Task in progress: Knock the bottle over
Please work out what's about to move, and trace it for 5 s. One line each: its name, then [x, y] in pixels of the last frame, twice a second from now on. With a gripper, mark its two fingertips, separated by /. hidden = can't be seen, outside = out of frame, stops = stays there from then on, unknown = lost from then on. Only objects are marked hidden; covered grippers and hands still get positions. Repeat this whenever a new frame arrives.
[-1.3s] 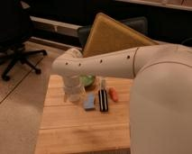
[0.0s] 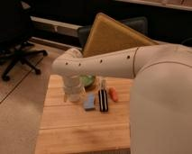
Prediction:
robot's right gripper: [67, 101]/[85, 99] [67, 101]/[85, 99] [69, 100]/[88, 98] [86, 86]/[104, 85] [86, 86]/[104, 85] [102, 87]/[119, 88] [104, 86]/[120, 87] [101, 87]/[116, 87] [100, 83]/[115, 82] [100, 80]/[114, 78] [104, 82]/[119, 78]

